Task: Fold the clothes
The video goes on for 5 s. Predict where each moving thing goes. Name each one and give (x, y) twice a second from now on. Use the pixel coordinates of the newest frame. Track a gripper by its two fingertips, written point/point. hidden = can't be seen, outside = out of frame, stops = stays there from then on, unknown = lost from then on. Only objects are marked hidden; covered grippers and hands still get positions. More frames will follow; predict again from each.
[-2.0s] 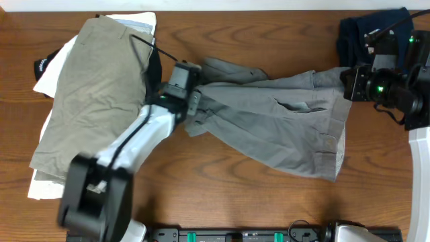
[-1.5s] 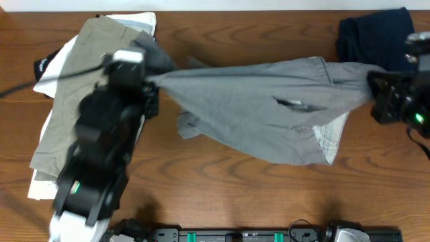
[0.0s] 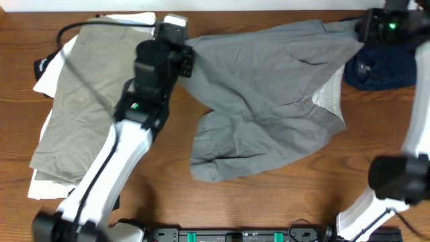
grey shorts: (269, 97) (267, 96) (264, 101) (257, 102) (247, 101) (247, 101) (247, 101) (247, 101) (247, 101) (247, 101) (254, 94)
robot's left gripper: (180, 32)/(180, 32) (193, 26)/(195, 26) (171, 40)/(202, 45) (147, 29)/(178, 30) (153, 47)/(183, 51) (152, 83)/(181, 87) (150, 69)/(179, 70) (154, 74)/(177, 73) (145, 69)/(175, 69) stops
robot's right gripper: (354, 26)/(354, 26) (327, 17)/(339, 17) (323, 21)/(351, 27) (316, 22)/(348, 25) (312, 29)/(343, 32) (312, 31)/(343, 34) (312, 32)/(343, 35) (292, 24)/(321, 22) (265, 37)/(280, 34) (270, 36)/(270, 36) (312, 16)/(312, 16)

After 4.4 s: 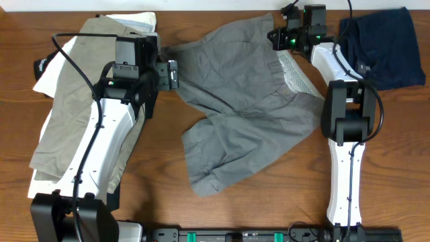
grey shorts: (247, 101) (251, 96) (263, 83) (263, 83) (263, 83) (263, 83) (263, 83) (256, 84) (249, 84) stops
robot's left gripper: (145, 70)/(175, 69) (147, 70)/(176, 70) (154, 67)/(182, 67) (178, 59)/(202, 62) (188, 54)/(211, 60) (193, 56)/(201, 58) (196, 62)/(197, 62) (175, 56)/(175, 56) (163, 70)/(177, 70) (150, 89)/(179, 89) (165, 115)/(190, 116)
robot's right gripper: (269, 35)/(269, 35) (304, 20)/(304, 20) (308, 18)/(328, 20) (303, 31)/(326, 35) (302, 34)/(325, 38) (302, 36)/(324, 39) (301, 38)/(324, 41) (301, 38)/(324, 42) (301, 43)/(323, 47) (311, 53)/(338, 60) (313, 64)/(342, 71)

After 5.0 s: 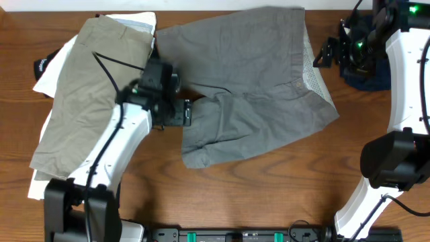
grey shorts: (247, 83) (247, 83) (247, 83) (247, 83) (247, 83) (236, 86) (228, 93) (228, 93) (228, 93) (228, 93) (232, 92)
robot's left gripper: (165, 115)/(190, 116) (178, 111)/(199, 119) (186, 114)/(200, 120) (187, 113)/(201, 118) (192, 114)/(193, 114) (168, 101)/(170, 101) (142, 110)/(170, 110) (146, 122)/(178, 120) (150, 126)/(182, 125) stops
robot's right gripper: (313, 64)/(342, 71) (312, 64)/(341, 70) (313, 62)/(342, 68) (313, 63)/(342, 68) (312, 62)/(342, 68) (312, 62)/(342, 68) (314, 69)/(345, 73) (296, 97)/(314, 93) (285, 103)/(298, 97) (280, 108)/(292, 103) (286, 105)/(291, 104)

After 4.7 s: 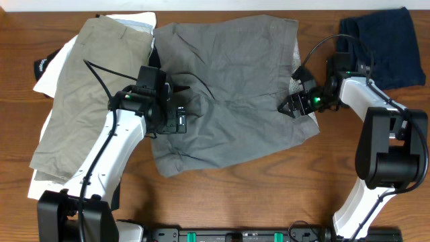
grey shorts: (228, 93) (235, 92) (241, 92) (249, 94) (251, 95) (251, 95) (251, 95) (250, 92) (248, 86) (247, 81) (247, 81)
robot's left gripper: (150, 125)/(182, 124) (150, 125)/(182, 124) (150, 125)/(182, 124) (150, 126)/(182, 125) (152, 138)/(185, 136) (191, 168)/(222, 177) (198, 172)/(225, 184) (205, 181)/(205, 182) (179, 141)/(179, 141) (173, 136)/(174, 136) (174, 136)/(174, 136)
robot's right gripper: (279, 109)/(294, 103) (286, 102)/(286, 102) (310, 83)/(310, 83) (323, 98)/(336, 101) (329, 95)/(351, 104) (329, 103)/(352, 112) (328, 102)/(351, 111) (322, 109)/(344, 117) (317, 116)/(338, 123) (309, 134)/(329, 142) (308, 125)/(325, 131)

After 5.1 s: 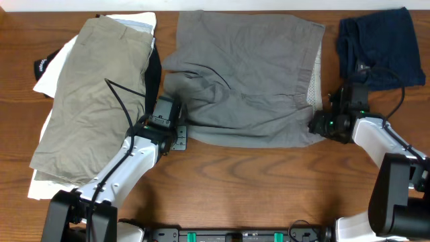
grey shorts: (247, 81) (246, 86) (253, 94) (258, 96) (260, 91) (264, 86) (267, 84) stops
robot's left gripper: (174, 136)/(174, 136) (170, 140)/(171, 140) (163, 125)/(164, 125) (159, 117)/(160, 117) (178, 68)/(179, 68) (189, 44)/(190, 44) (177, 41)/(208, 43) (180, 68)/(210, 72) (187, 78)/(213, 82) stops
robot's right gripper: (310, 125)/(324, 130) (317, 138)/(317, 138) (345, 122)/(345, 122) (349, 123)/(349, 123) (354, 93)/(354, 93) (351, 75)/(351, 75) (335, 53)/(362, 64) (310, 75)/(335, 82) (289, 92)/(289, 92) (290, 91)/(290, 91) (309, 45)/(309, 45)

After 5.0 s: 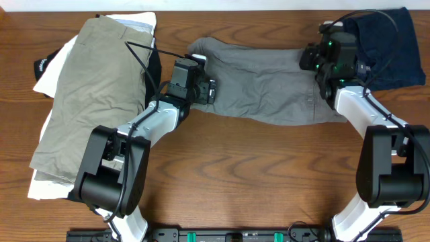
robot's left gripper: (188, 79)/(213, 84) (188, 79)/(213, 84) (188, 79)/(213, 84) (188, 79)/(213, 84) (182, 78)/(207, 83) (174, 78)/(199, 82) (176, 86)/(200, 91) (183, 67)/(204, 73) (194, 79)/(205, 82) (202, 83)/(204, 84) (201, 86)/(204, 86)
robot's right gripper: (309, 45)/(309, 45) (290, 47)/(290, 47) (247, 59)/(248, 59) (250, 41)/(250, 41) (279, 52)/(279, 52) (331, 51)/(331, 51) (335, 77)/(340, 80) (334, 97)/(341, 101) (332, 93)/(345, 99) (340, 83)/(357, 89) (334, 86)/(350, 91)

